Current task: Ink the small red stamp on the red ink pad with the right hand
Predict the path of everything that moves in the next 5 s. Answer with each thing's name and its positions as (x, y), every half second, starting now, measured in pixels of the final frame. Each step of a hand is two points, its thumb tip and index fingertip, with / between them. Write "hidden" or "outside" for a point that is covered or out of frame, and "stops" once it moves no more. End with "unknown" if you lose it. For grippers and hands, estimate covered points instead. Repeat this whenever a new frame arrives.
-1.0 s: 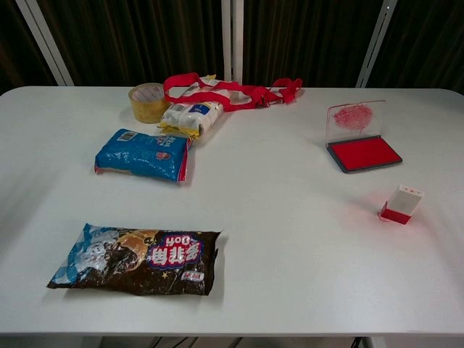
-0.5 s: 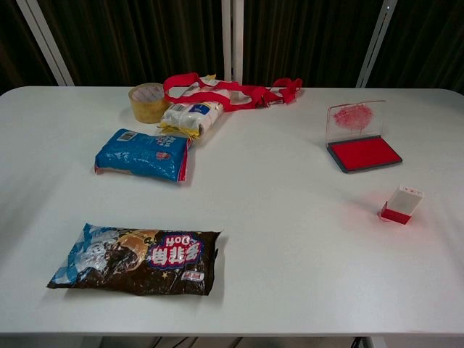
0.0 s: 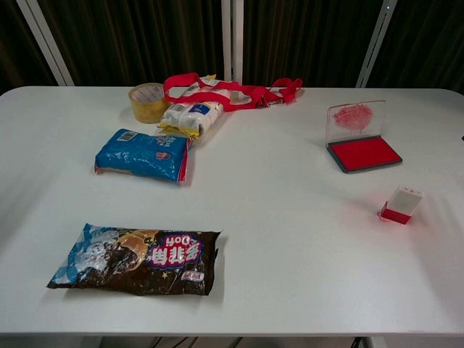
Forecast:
small red and white stamp: (402, 204) (402, 204) (402, 204) (402, 208) (403, 209) (399, 208) (413, 169) (392, 132) (376, 136) (374, 140) (373, 142)
right robot hand: outside (420, 226)/(396, 176) (408, 224)/(392, 191) (403, 220)/(393, 198) (401, 215)/(395, 200) (397, 213)/(392, 199) (409, 174)/(407, 159) (387, 135)/(384, 122) (370, 138)/(367, 127) (367, 143)/(364, 131) (366, 146)/(362, 134)

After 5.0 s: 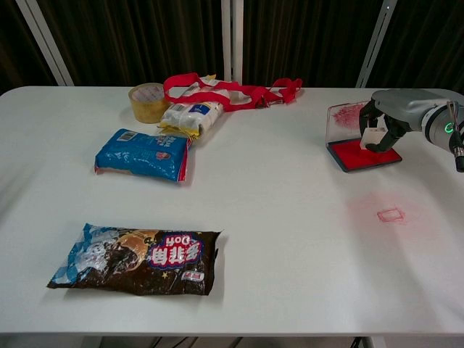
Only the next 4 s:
small red and white stamp: (373, 142) (370, 133) (396, 171) (401, 200) (398, 204) stops
right robot hand: (366, 146)/(362, 134) (365, 135)/(362, 123) (393, 174)/(387, 161) (398, 205)/(392, 192) (395, 208)/(389, 195) (394, 208)/(387, 195) (400, 208)/(383, 192) (412, 205)/(379, 171) outside

